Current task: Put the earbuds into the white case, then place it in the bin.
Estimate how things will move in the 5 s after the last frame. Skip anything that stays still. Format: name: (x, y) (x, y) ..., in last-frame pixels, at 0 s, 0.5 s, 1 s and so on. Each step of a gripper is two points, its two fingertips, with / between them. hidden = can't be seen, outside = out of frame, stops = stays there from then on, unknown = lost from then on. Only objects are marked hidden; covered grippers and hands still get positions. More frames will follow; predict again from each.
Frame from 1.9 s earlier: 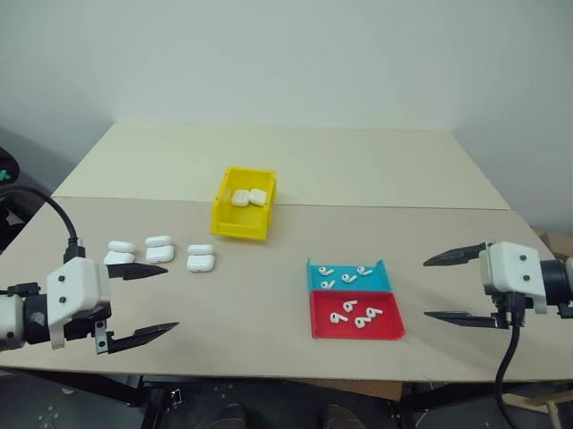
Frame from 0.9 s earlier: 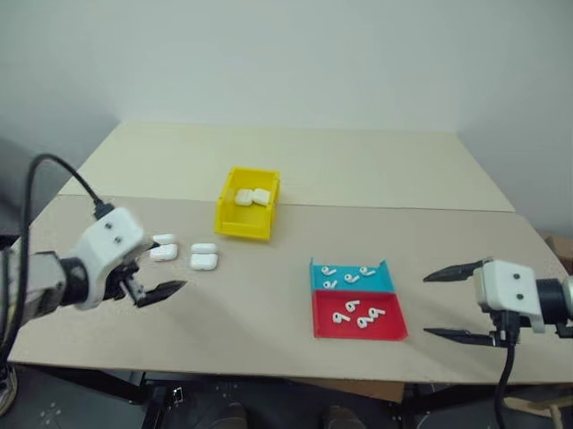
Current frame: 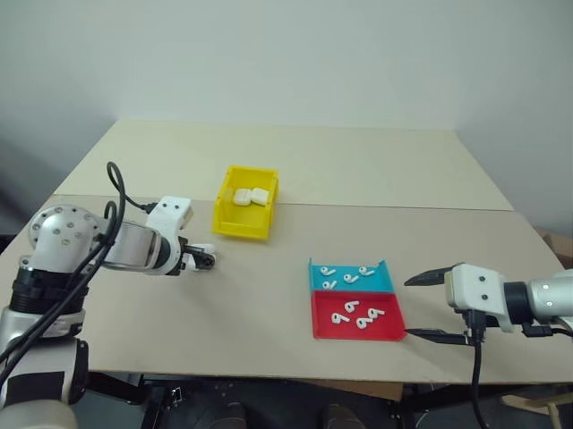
white earbud charging case: (201, 258) (206, 256) (209, 256) (209, 256) (211, 255) (217, 247) (230, 227) (244, 227) (264, 277) (252, 303) (248, 316)
left gripper: (191, 254)/(215, 262) (193, 259)/(219, 265) (194, 260)/(224, 264) (196, 259)/(227, 262) (198, 258)/(228, 262) (204, 249)/(232, 257) (218, 226)/(245, 242) (235, 224)/(262, 248) (256, 265)/(280, 303) (246, 288)/(267, 331) (242, 298)/(263, 345)
right gripper: (404, 284)/(404, 330) (405, 284)/(404, 330) (405, 287)/(404, 332) (406, 289)/(406, 335) (408, 290)/(408, 336) (409, 287)/(410, 333) (410, 277)/(413, 325) (397, 273)/(405, 324) (380, 291)/(396, 343) (368, 301)/(380, 339) (360, 307)/(370, 335)

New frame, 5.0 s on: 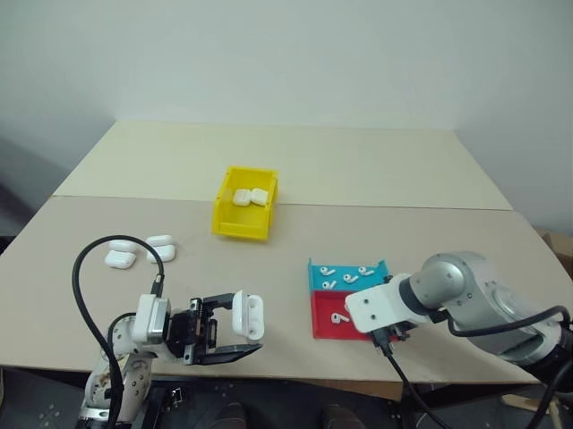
white earbud charging case: (248, 316) (249, 319) (249, 319) (250, 318) (251, 317) (249, 297) (255, 289) (276, 272) (289, 257) (293, 252) (294, 254)
white earbud: hidden hidden hidden hidden hidden (360, 277) (344, 223) (330, 209) (312, 221) (303, 228) (301, 238)
left gripper: (242, 298)/(263, 345) (243, 301)/(263, 349) (243, 301)/(264, 349) (244, 300)/(265, 346) (244, 300)/(266, 345) (244, 282)/(269, 330) (251, 267)/(275, 324) (271, 251)/(295, 305) (284, 237)/(306, 289) stops
right gripper: (360, 307)/(370, 335) (359, 310)/(367, 332) (359, 315)/(364, 329) (360, 317)/(363, 327) (360, 317)/(363, 326) (357, 278)/(357, 292) (340, 213)/(336, 231) (324, 197)/(321, 218) (306, 209)/(304, 230) (298, 216)/(296, 237) (297, 220)/(295, 249)

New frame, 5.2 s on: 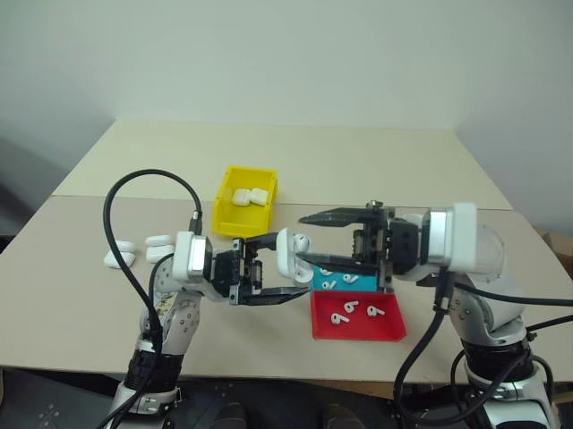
white earbud charging case: (295, 256) (278, 274) (264, 294) (260, 305) (263, 305) (264, 306) (265, 307) (266, 308) (266, 293) (276, 237) (297, 228)
white earbud: (302, 243) (285, 264) (270, 282) (266, 292) (268, 292) (269, 293) (270, 295) (271, 296) (272, 280) (284, 224) (304, 214)
white earbud: (375, 312) (375, 312) hidden hidden hidden (375, 312) (375, 312) (372, 313) (371, 295) (363, 202) (377, 170)
left gripper: (288, 238)/(311, 289) (272, 256)/(293, 304) (258, 275)/(278, 322) (255, 285)/(274, 332) (256, 285)/(276, 332) (257, 286)/(277, 333) (259, 287)/(277, 334) (260, 288)/(278, 334) (260, 274)/(282, 321) (269, 224)/(302, 271) (288, 218)/(320, 262)
right gripper: (298, 221)/(295, 255) (334, 231)/(334, 265) (355, 267)/(357, 296) (363, 294)/(368, 320) (366, 299)/(370, 322) (368, 303)/(371, 321) (369, 307)/(371, 319) (368, 307)/(370, 318) (367, 290)/(368, 301) (358, 194)/(354, 211) (368, 159)/(366, 181)

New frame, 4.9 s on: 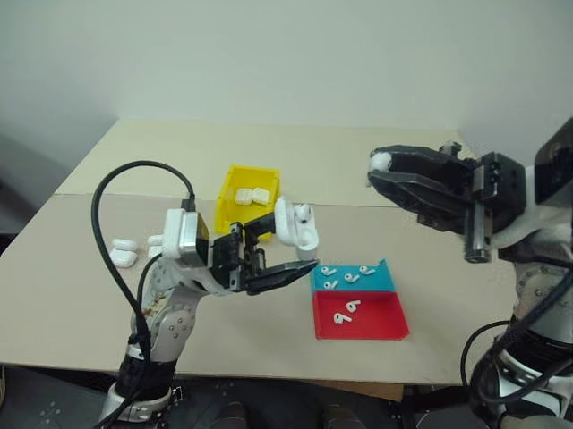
white earbud charging case: (296, 227) (293, 237) (262, 267) (260, 280) (259, 282) (250, 286) (250, 296) stops
white earbud: (304, 214) (300, 224) (269, 256) (265, 267) (264, 269) (255, 274) (254, 284) stops
white earbud: (380, 164) (369, 209) (364, 308) (368, 318) (364, 324) stops
left gripper: (287, 217)/(319, 261) (284, 225)/(315, 271) (255, 251)/(278, 299) (252, 264)/(275, 309) (252, 265)/(274, 309) (244, 269)/(264, 314) (244, 278)/(262, 322) stops
right gripper: (371, 153)/(368, 175) (360, 199)/(359, 219) (356, 300)/(358, 315) (364, 312)/(367, 324) (355, 296)/(368, 333) (365, 244)/(370, 265) (360, 259)/(366, 276) (359, 264)/(364, 278) stops

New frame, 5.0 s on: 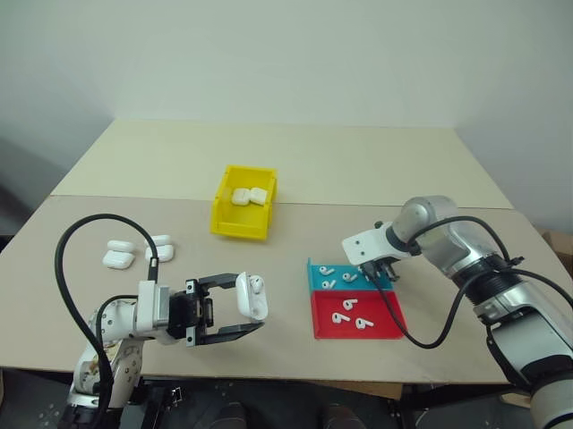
white earbud charging case: (252, 297) (267, 263) (306, 231) (315, 226) (315, 226) (314, 227) (311, 231) (331, 234) (337, 239) (333, 231) (248, 124)
white earbud: (257, 285) (272, 251) (312, 219) (320, 213) (319, 213) (319, 214) (316, 219) (335, 223) hidden hidden hidden
white earbud: (365, 271) (363, 228) (381, 172) (347, 208) (325, 226) (323, 237) (319, 240) (339, 242) (344, 245) hidden hidden
left gripper: (246, 279)/(265, 323) (260, 248)/(285, 293) (298, 220)/(326, 266) (306, 214)/(334, 260) (306, 215)/(334, 260) (305, 215)/(332, 261) (303, 220)/(328, 263) (323, 220)/(345, 262) (326, 222)/(348, 262) (325, 214)/(343, 256) (233, 131)/(266, 136)
right gripper: (360, 265)/(363, 275) (362, 223)/(358, 235) (380, 163)/(369, 181) (347, 199)/(337, 219) (325, 215)/(318, 237) (318, 221)/(315, 255) (351, 197)/(349, 224) (304, 204)/(303, 208) (302, 220)/(301, 226) (320, 193)/(319, 198) (351, 200)/(350, 204)

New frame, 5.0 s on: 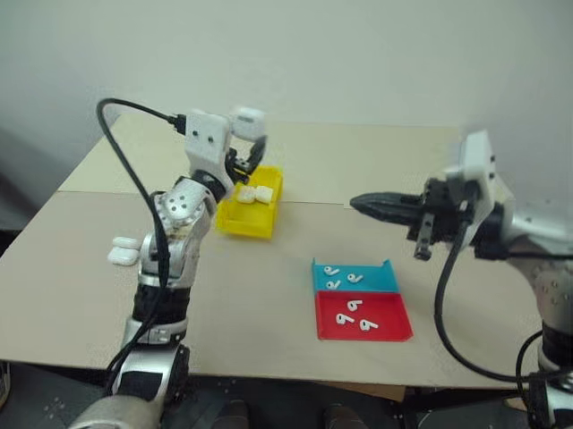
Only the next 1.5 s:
white earbud charging case: (248, 124) (247, 189) (249, 214) (249, 214)
left gripper: (233, 131)/(266, 136) (232, 186)/(258, 190) (222, 188)/(256, 193) (201, 226)/(220, 263)
right gripper: (351, 200)/(350, 204) (354, 205)/(352, 208) (367, 228)/(365, 231) (422, 278)/(421, 282)

